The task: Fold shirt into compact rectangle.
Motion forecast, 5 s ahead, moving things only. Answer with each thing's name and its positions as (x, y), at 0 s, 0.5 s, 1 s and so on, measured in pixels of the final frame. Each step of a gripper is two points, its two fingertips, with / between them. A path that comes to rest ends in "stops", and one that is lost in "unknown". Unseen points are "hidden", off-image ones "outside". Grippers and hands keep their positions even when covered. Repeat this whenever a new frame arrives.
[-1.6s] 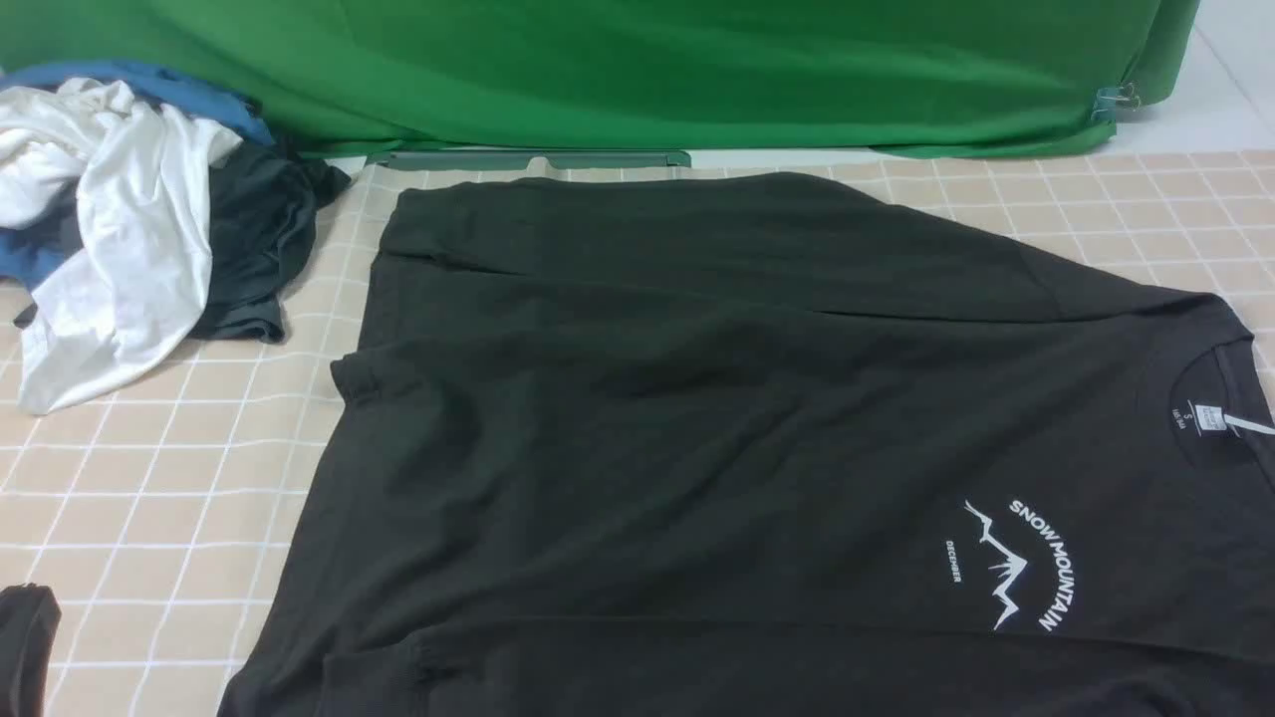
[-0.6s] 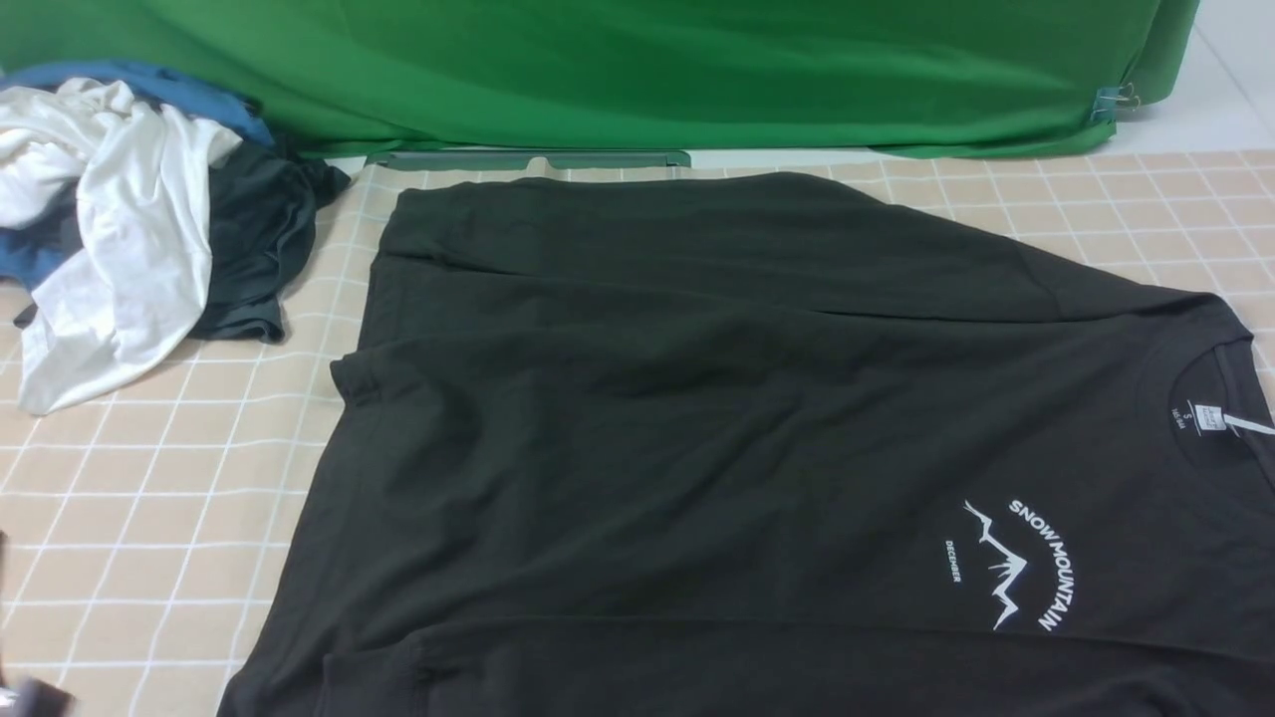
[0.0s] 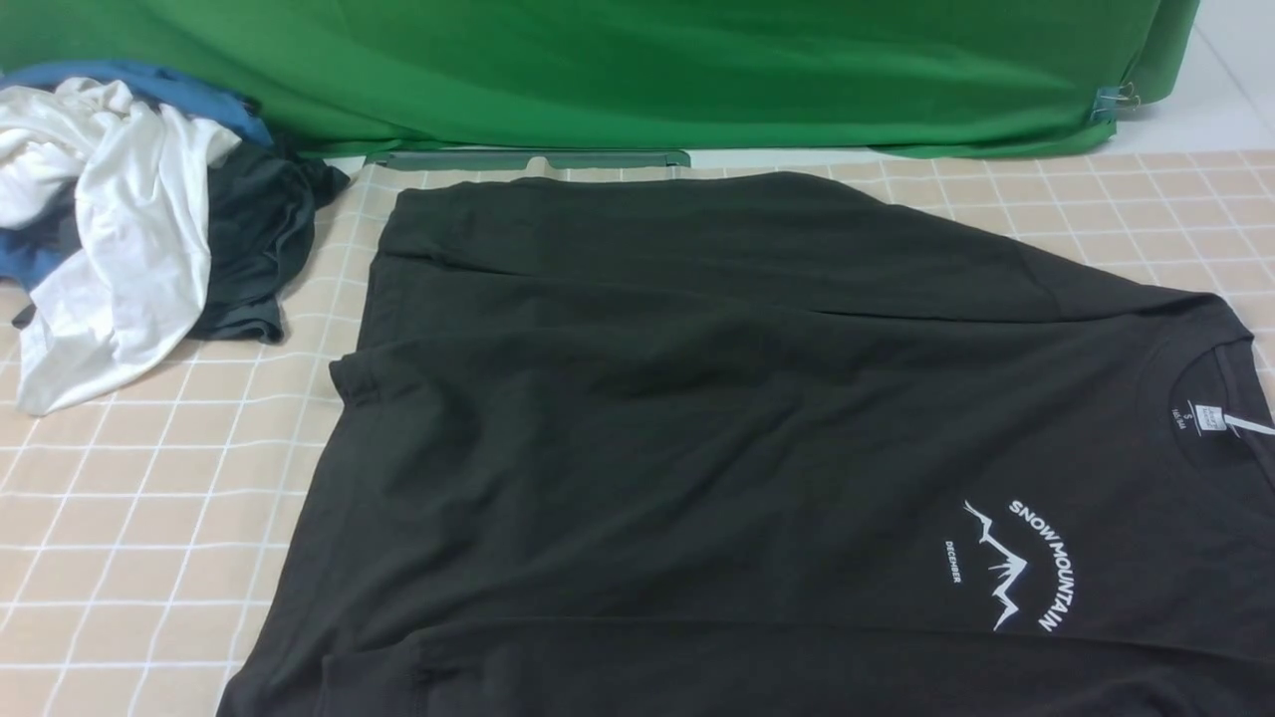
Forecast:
robot's left gripper: outside outside outside (311, 688)/(352, 695) (333, 675)/(377, 685) (333, 657)/(339, 659) (334, 362)/(341, 364) (346, 339)/(352, 341) (327, 294)/(367, 305) (639, 575)/(643, 576) (896, 711)/outside
robot's right gripper: outside outside (1245, 427)/(1252, 425) (1170, 464)/(1176, 461) (1169, 446)/(1175, 444) (1169, 445)/(1175, 443) (1167, 429)/(1174, 426) (1166, 430)/(1175, 426) (1196, 479)/(1209, 476) outside (1260, 547)/outside

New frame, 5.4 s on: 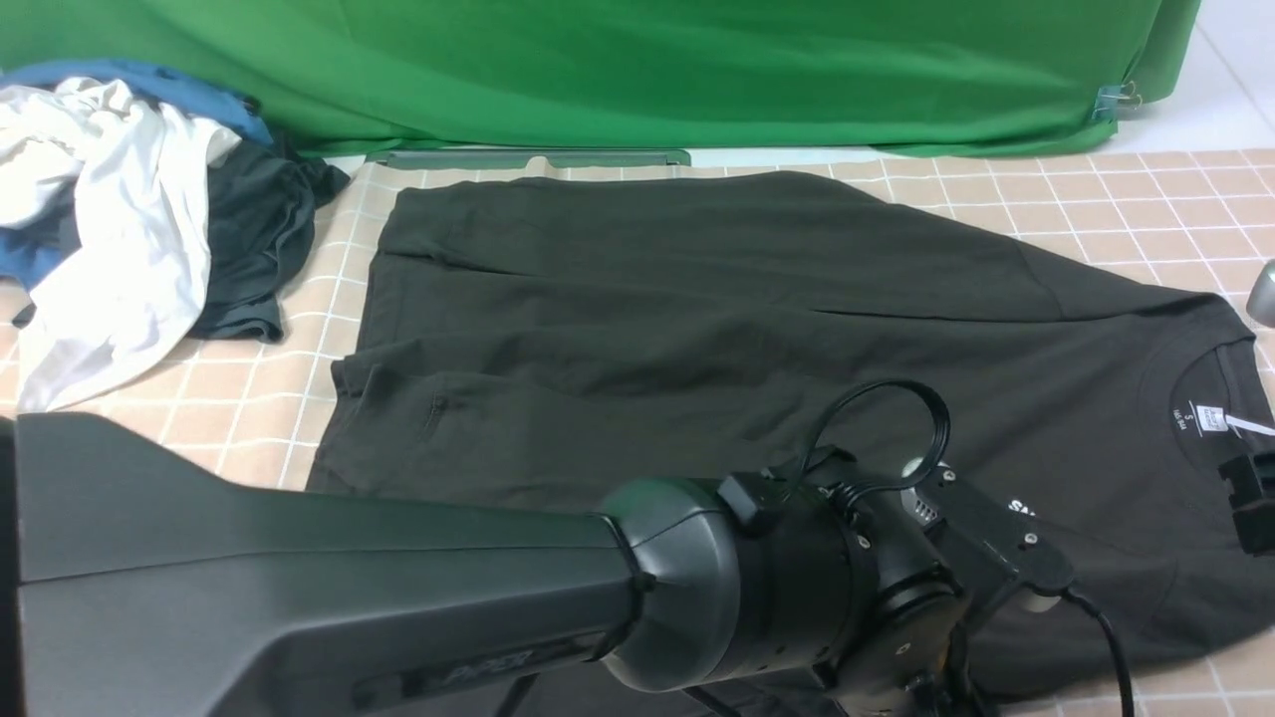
robot's left gripper: (895, 696)/outside outside outside (729, 481)/(736, 485) outside outside outside outside (175, 518)/(208, 515) (313, 228)/(324, 227) (364, 262)/(417, 257)
robot's right gripper: (1251, 533)/outside (1189, 554)/(1273, 552) (1177, 571)/(1265, 569) (1183, 569)/(1269, 562) (1166, 549)/(1252, 547) (1164, 542)/(1249, 539) (1163, 540)/(1248, 537) (1163, 540)/(1248, 537) (1155, 528)/(1240, 527) stops

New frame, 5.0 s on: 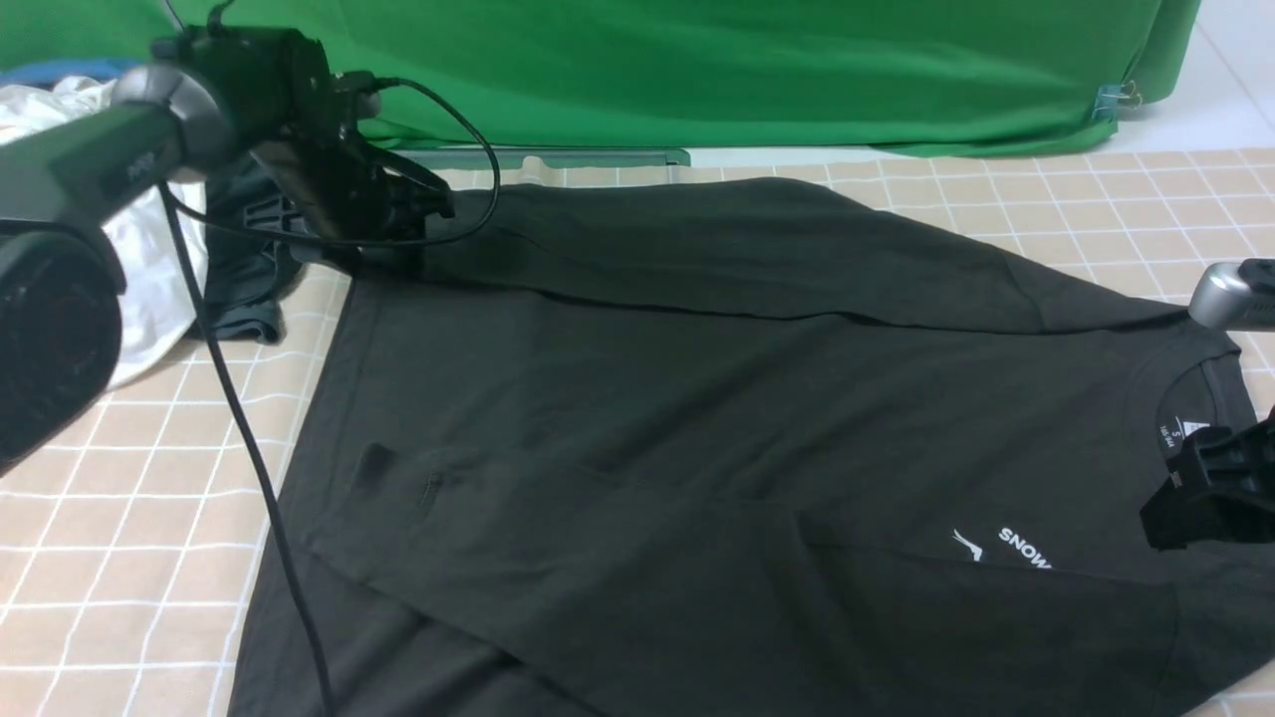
robot's left gripper: (364, 262)/(417, 257) (386, 240)/(404, 240) (367, 199)/(369, 200) (365, 239)/(400, 241) (387, 242)/(390, 242) (358, 199)/(360, 199) (391, 254)/(418, 252) (386, 264)/(448, 245) (413, 263)/(417, 262) (370, 245)/(373, 245) (334, 304)/(338, 305)
robot's right gripper: (1155, 527)/(1239, 526) (1154, 526)/(1239, 525) (1154, 526)/(1239, 524) (1154, 525)/(1239, 525) (1154, 524)/(1239, 526) (1153, 520)/(1238, 521) (1153, 517)/(1238, 518) (1152, 506)/(1237, 507) (1151, 503)/(1237, 504) (1151, 494)/(1236, 495) (1150, 488)/(1235, 490)

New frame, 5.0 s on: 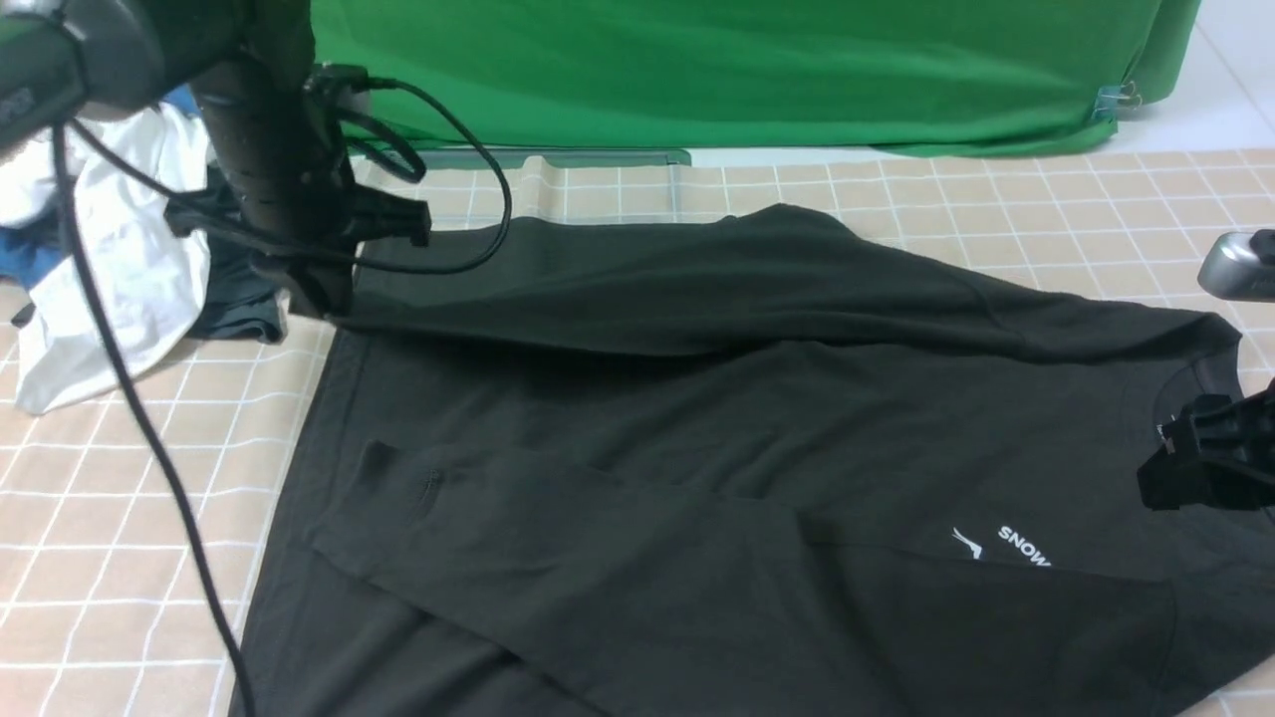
robot's left gripper: (334, 304)/(338, 305) (335, 329)/(338, 329) (296, 395)/(344, 396) (337, 356)/(350, 357) (368, 396)/(370, 396) (372, 394)/(375, 394) (372, 398)/(375, 398) (326, 461)/(330, 461) outside outside outside
robot's right gripper: (1150, 488)/(1235, 490) (1150, 487)/(1235, 488) (1149, 441)/(1234, 443) (1097, 353)/(1176, 360) (982, 364)/(1047, 349) (1002, 351)/(1011, 348) (1053, 327)/(1064, 321) (1097, 316)/(1115, 308) (1060, 379)/(1064, 377) (1062, 369)/(1067, 367) (1132, 428)/(1140, 425)

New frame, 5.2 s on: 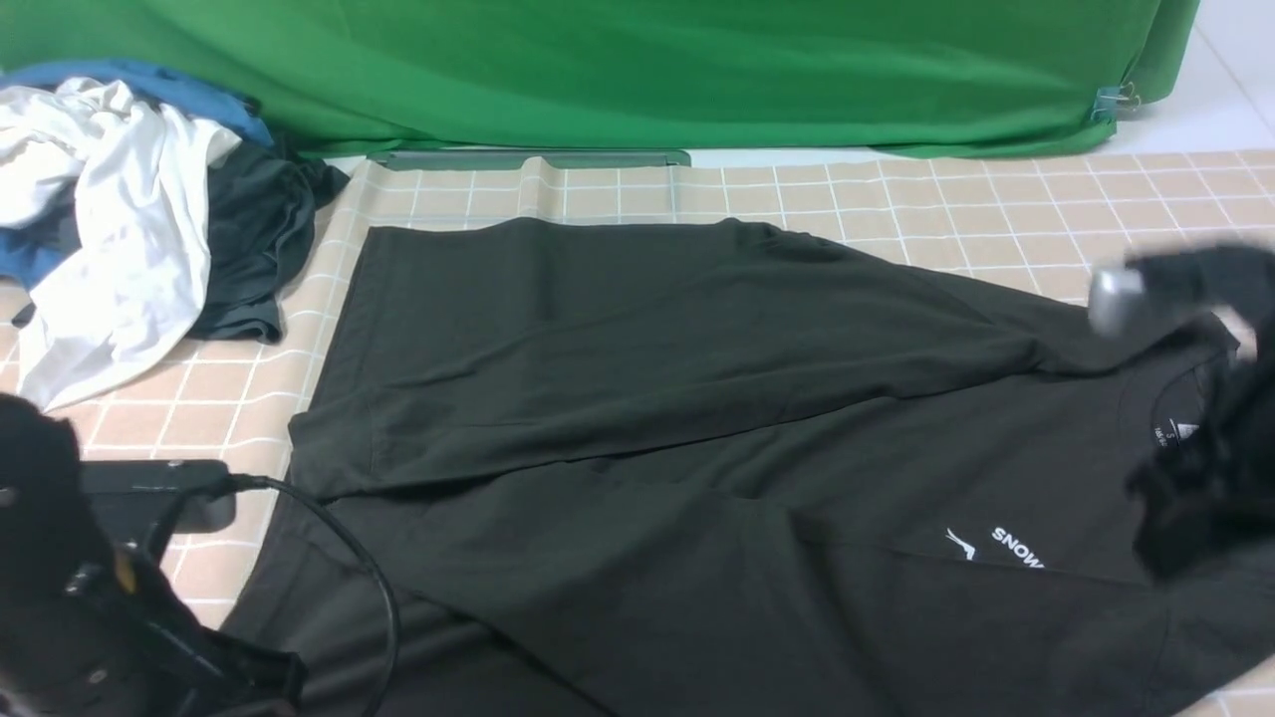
black long-sleeve shirt: (729, 494) (729, 494) (725, 492) (727, 441) (728, 389) (729, 345) (726, 341) (722, 337) (720, 323) (728, 317) (741, 325)
robot's left gripper: outside outside outside (224, 504)/(231, 503) (302, 249)/(307, 247) (338, 214)/(343, 213) (337, 224)/(342, 224) (336, 212)/(340, 211) (316, 150)/(321, 150) (331, 137)/(350, 134) (305, 219)/(343, 216)
robot's right gripper: (1150, 554)/(1185, 544) outside (1084, 692)/(1097, 690) (1125, 570)/(1136, 567) (1085, 300)/(1095, 299) (971, 247)/(1034, 236) (802, 340)/(852, 313) (812, 276)/(819, 271) (800, 205)/(807, 201) (784, 188)/(802, 178) (818, 165)/(854, 145)

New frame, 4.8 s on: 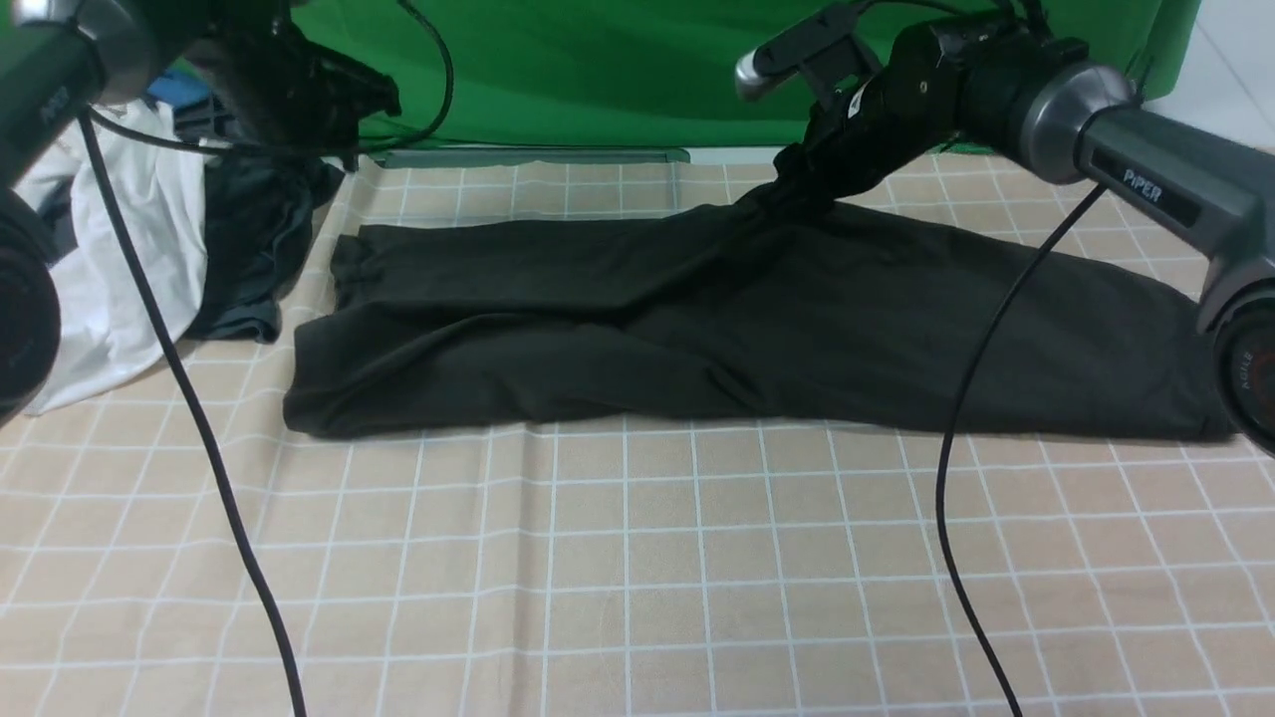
robot's left gripper: (316, 159)/(353, 155) (341, 261)/(376, 257) (347, 265)/(369, 264) (343, 201)/(346, 201) (339, 254)/(363, 253) (351, 282)/(367, 281) (340, 179)/(344, 179) (335, 139)/(343, 140) (276, 73)/(279, 74) (263, 369)/(269, 369) (273, 418)/(367, 411)
robot's right gripper: (779, 196)/(820, 171) (832, 150)/(862, 134) (833, 149)/(862, 134) (832, 150)/(860, 135) (831, 149)/(860, 134) (831, 149)/(859, 134) (831, 149)/(860, 134) (834, 157)/(863, 142) (1005, 138)/(1010, 136) (1138, 269)/(1144, 267) (1123, 271)/(1128, 270)

